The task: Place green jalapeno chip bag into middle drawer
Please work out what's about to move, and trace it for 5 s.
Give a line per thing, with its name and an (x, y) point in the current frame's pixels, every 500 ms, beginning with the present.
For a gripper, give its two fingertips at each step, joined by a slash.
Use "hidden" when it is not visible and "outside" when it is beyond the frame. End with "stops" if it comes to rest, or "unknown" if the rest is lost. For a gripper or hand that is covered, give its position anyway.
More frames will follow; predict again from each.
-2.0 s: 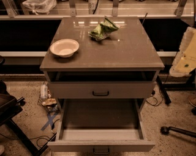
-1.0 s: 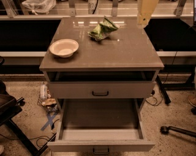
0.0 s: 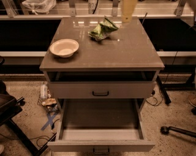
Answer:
green jalapeno chip bag: (103, 30) (103, 30) (103, 30) (103, 30) (103, 30) (103, 30) (103, 31) (102, 32) (102, 33) (105, 29) (107, 26)
robot gripper: (126, 22)/(126, 20) (119, 24)/(118, 21) (116, 24)/(115, 21) (112, 31)/(111, 24) (107, 38)/(106, 29) (103, 41)/(103, 30) (101, 40)/(102, 31) (100, 38)/(100, 32) (99, 35)/(99, 32) (100, 31)/(101, 28) (102, 26)/(103, 24)

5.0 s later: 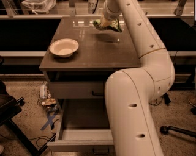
green jalapeno chip bag: (107, 26) (116, 18) (135, 15) (146, 17) (147, 13) (149, 35) (149, 43) (144, 63) (145, 88) (146, 108) (140, 112)
robot gripper: (102, 26)/(103, 24) (111, 17)/(112, 14) (128, 12)/(129, 9) (139, 11)/(141, 7) (138, 4)/(141, 0) (142, 28)/(145, 23) (142, 36)/(145, 30) (141, 58)/(143, 53) (144, 84)/(146, 81) (146, 105)/(148, 102) (140, 110)/(141, 106)

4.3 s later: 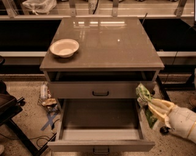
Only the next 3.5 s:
green jalapeno chip bag: (147, 106) (142, 111) (137, 115) (132, 118) (126, 122) (123, 125) (122, 129) (123, 131)
robot gripper: (148, 103)/(150, 100) (142, 108)/(143, 105) (135, 113)/(137, 109) (130, 116)/(131, 112) (124, 119)/(126, 116) (120, 122)/(122, 117) (119, 124)/(121, 116) (117, 130)/(123, 112)

